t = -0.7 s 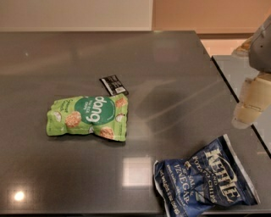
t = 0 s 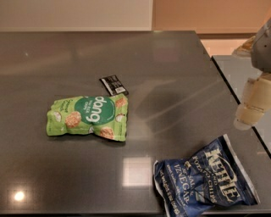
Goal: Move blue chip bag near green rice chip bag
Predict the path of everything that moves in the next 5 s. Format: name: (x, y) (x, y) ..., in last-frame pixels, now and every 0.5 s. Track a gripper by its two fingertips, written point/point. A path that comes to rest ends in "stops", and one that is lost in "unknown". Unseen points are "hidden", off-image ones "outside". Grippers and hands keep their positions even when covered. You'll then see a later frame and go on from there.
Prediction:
blue chip bag: (204, 180) (204, 180) (204, 180) (204, 180) (204, 180) (204, 180) (204, 180) (204, 180) (202, 177) (199, 167) (190, 152)
robot gripper: (232, 54)/(240, 127) (233, 67)/(250, 148) (227, 82)/(251, 168) (217, 98)/(246, 188) (205, 112)/(237, 202) (192, 125)/(226, 213) (182, 136)/(216, 215) (175, 147)/(205, 215) (175, 156)/(193, 206) (175, 155)/(185, 186) (166, 140)/(176, 167)

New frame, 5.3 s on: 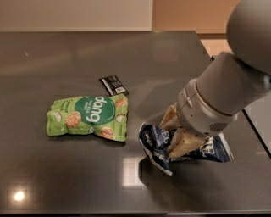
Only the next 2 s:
blue chip bag: (182, 142) (166, 128) (152, 119) (147, 114) (144, 110)
robot gripper: (159, 128)/(169, 157) (145, 114)/(153, 140) (133, 104)/(139, 129) (128, 101)/(133, 123) (126, 97)/(130, 119)

